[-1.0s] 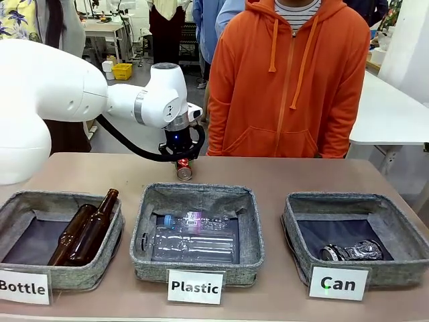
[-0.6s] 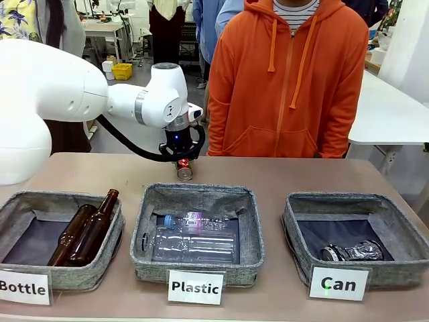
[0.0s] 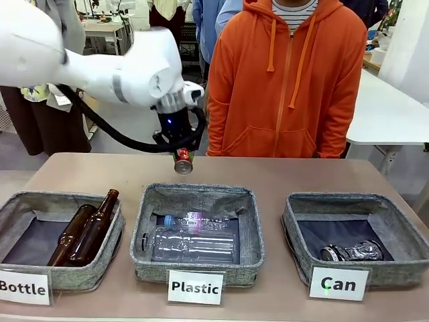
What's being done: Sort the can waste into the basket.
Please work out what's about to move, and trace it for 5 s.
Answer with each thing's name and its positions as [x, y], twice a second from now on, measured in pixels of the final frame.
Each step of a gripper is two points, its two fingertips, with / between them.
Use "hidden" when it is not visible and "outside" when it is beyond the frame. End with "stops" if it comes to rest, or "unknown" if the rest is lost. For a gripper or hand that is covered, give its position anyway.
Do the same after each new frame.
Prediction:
crushed red soda can: [184, 159] [161, 128] [159, 129] [159, 129] [177, 126] [248, 125] [303, 168] [346, 206] [341, 225] [337, 237] [337, 237]
left gripper: [175, 160]/[192, 160] [148, 128]/[164, 134] [146, 129]/[162, 134] [145, 129]/[161, 135] [163, 126]/[177, 132] [235, 126]/[244, 134] [292, 167]/[298, 176] [337, 198]/[341, 209] [334, 191]/[341, 205] [304, 174]/[314, 188] [231, 144]/[246, 153]

